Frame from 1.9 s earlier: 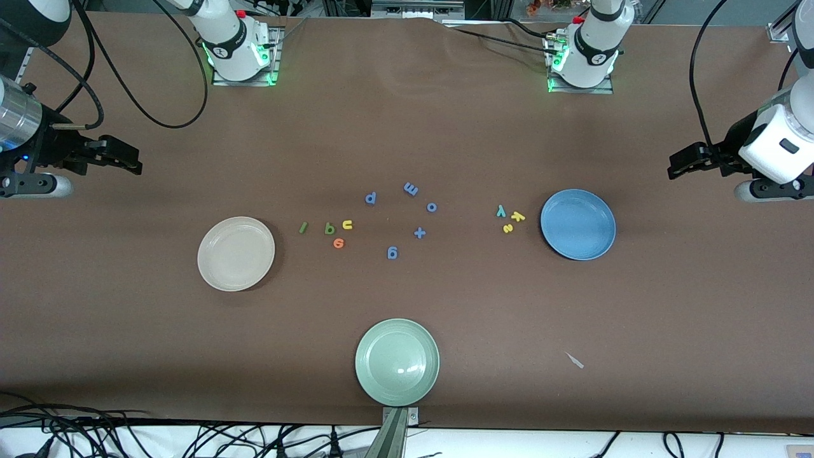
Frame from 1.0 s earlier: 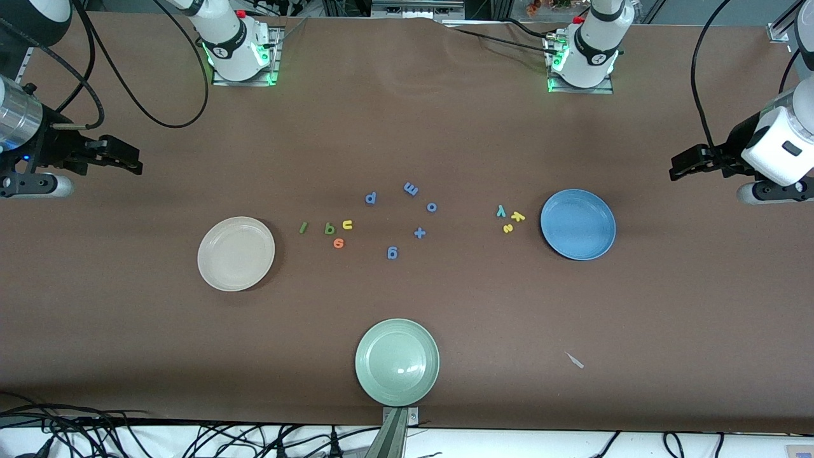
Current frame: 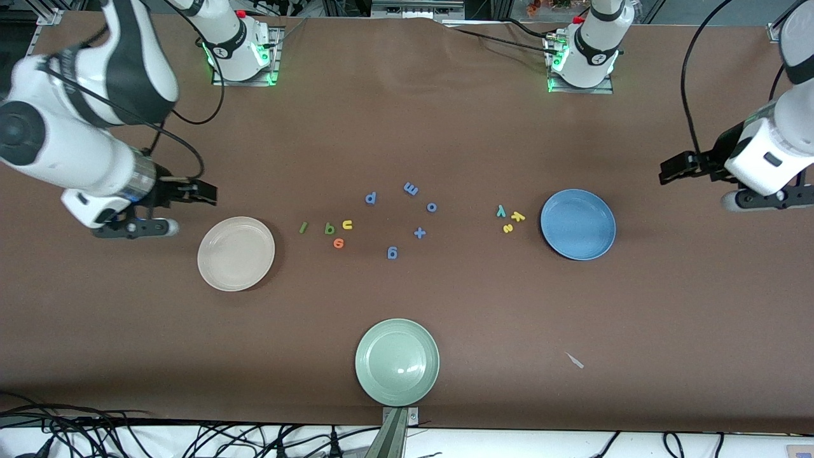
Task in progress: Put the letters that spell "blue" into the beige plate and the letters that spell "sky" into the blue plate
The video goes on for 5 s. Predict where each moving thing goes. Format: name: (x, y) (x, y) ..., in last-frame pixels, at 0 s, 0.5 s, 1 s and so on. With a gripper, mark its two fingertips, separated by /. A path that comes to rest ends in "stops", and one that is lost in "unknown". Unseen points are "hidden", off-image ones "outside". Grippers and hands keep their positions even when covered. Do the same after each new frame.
green letter l: (303, 228) (303, 228) (303, 228) (303, 228) (303, 228) (303, 228) hidden hidden hidden (247, 251) (247, 251)
robot's left gripper: (663, 179)/(709, 176) (600, 211)/(640, 203) (572, 222)/(605, 205) (542, 232)/(567, 210) (524, 229)/(542, 204) (519, 227)/(532, 205) (514, 224)/(524, 204) (512, 227)/(522, 207) (513, 226)/(522, 208) stops
robot's right gripper: (170, 203)/(211, 201) (239, 212)/(276, 215) (287, 216)/(318, 225) (289, 216)/(317, 227) (292, 219)/(314, 228) (298, 223)/(308, 227) (287, 230)/(290, 231) (234, 242)/(238, 243) (244, 239)/(259, 245) (302, 223)/(317, 231) (322, 216)/(345, 227)

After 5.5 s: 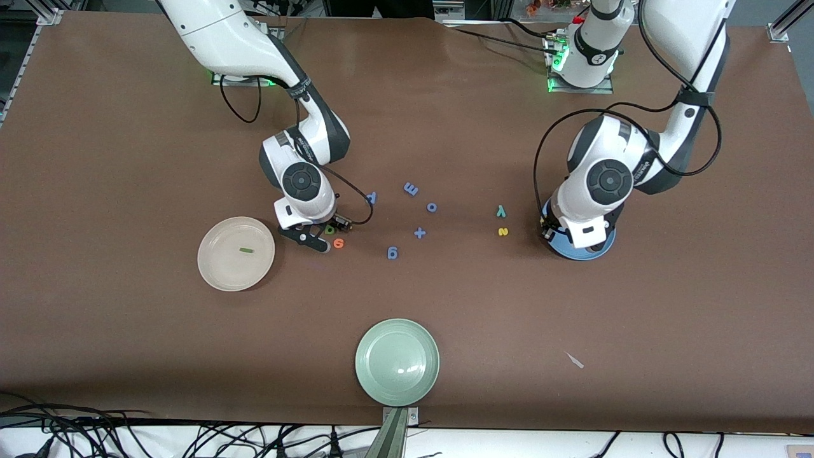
green letter b: (329, 228) hidden hidden hidden hidden hidden hidden hidden hidden hidden (262, 248)
robot's left gripper: (545, 225)/(549, 217) (573, 229)/(578, 222) (565, 233)/(577, 216) (544, 238)/(555, 217) (515, 240)/(522, 218) (508, 240)/(511, 219) (501, 238)/(504, 219) (501, 240)/(503, 222) (501, 238)/(503, 228) (505, 241)/(506, 234) (540, 237)/(541, 229)
robot's right gripper: (316, 217)/(340, 228) (314, 220)/(338, 229) (307, 224)/(331, 233) (310, 225)/(333, 234) (310, 225)/(334, 234) (315, 227)/(331, 233) (314, 229)/(323, 233) (247, 245)/(258, 247) (240, 242)/(262, 247) (268, 235)/(294, 244) (320, 220)/(345, 234)

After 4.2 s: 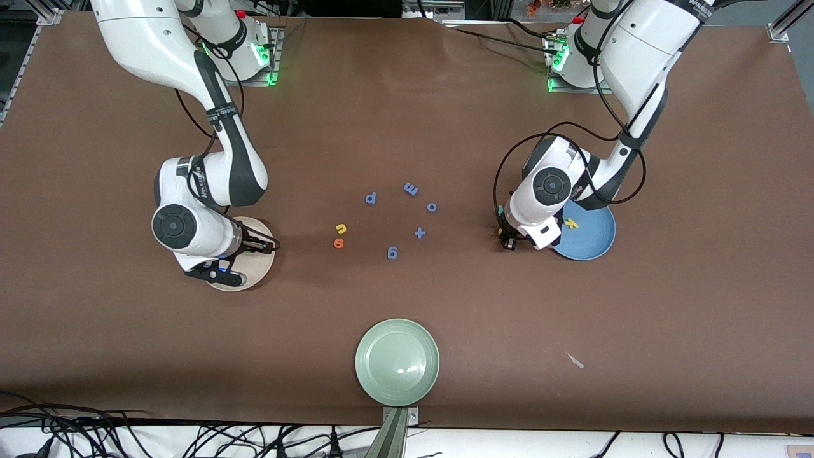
yellow letter u: (341, 229) hidden hidden (341, 229) (341, 229) hidden hidden hidden hidden (247, 233) hidden
yellow letter s: (502, 232) hidden hidden hidden (556, 221) hidden hidden hidden hidden (556, 221) (556, 221)
robot's left gripper: (502, 237)/(502, 229) (517, 243)/(518, 235) (543, 235)/(545, 227) (562, 228)/(564, 221) (557, 233)/(564, 214) (519, 227)/(530, 209) (505, 223)/(521, 213) (499, 220)/(517, 213) (493, 218)/(510, 212) stops
robot's right gripper: (239, 241)/(266, 247) (293, 228)/(318, 239) (328, 219)/(352, 233) (328, 218)/(351, 232) (332, 222)/(349, 232) (334, 227)/(342, 232) (283, 236)/(293, 240) (232, 234)/(243, 236) (233, 226)/(246, 229) (244, 229)/(261, 233) (310, 237)/(328, 245)

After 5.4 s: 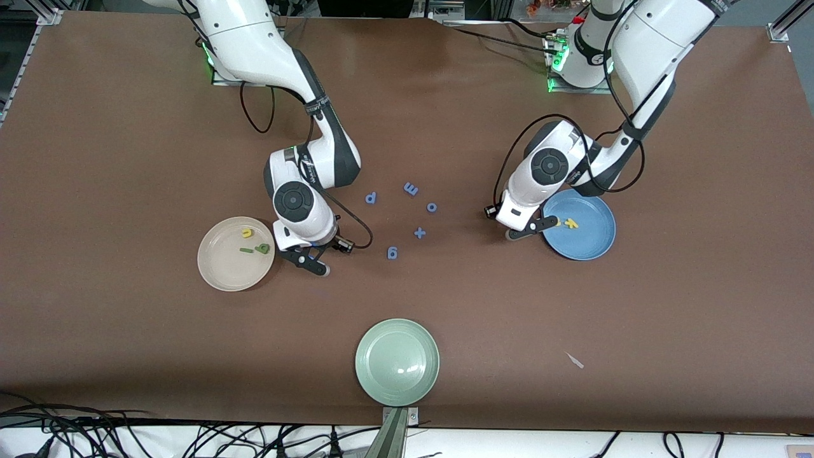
robot's left gripper: (497, 216)/(505, 213) (535, 226)/(543, 222) (578, 224)/(587, 221) (581, 220)/(594, 215) (585, 232)/(612, 219) (630, 254)/(659, 233) (692, 250)/(723, 226) (719, 245)/(752, 223) (696, 200)/(737, 184) (667, 165)/(713, 154) (691, 147)/(740, 140)
robot's right gripper: (325, 240)/(344, 249) (330, 239)/(348, 248) (334, 240)/(349, 247) (327, 245)/(336, 249) (259, 250)/(270, 252) (222, 247)/(233, 248) (214, 245)/(238, 247) (215, 249)/(248, 252) (195, 232)/(237, 237) (175, 229)/(219, 232) (179, 220)/(225, 218)

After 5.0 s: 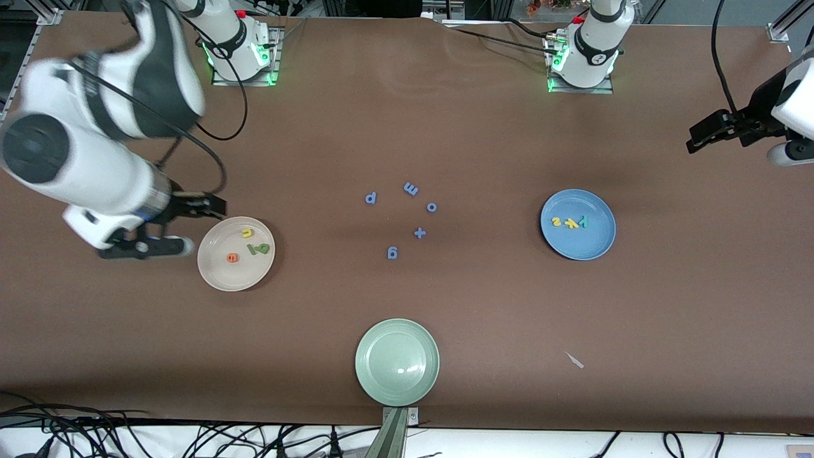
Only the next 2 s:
robot's left gripper: (690, 148)/(739, 142) (698, 157)/(748, 151) stops
robot's right gripper: (171, 217)/(217, 215) (111, 166)/(159, 164) (107, 167)/(156, 164) (93, 166)/(144, 165) (90, 161)/(142, 160)

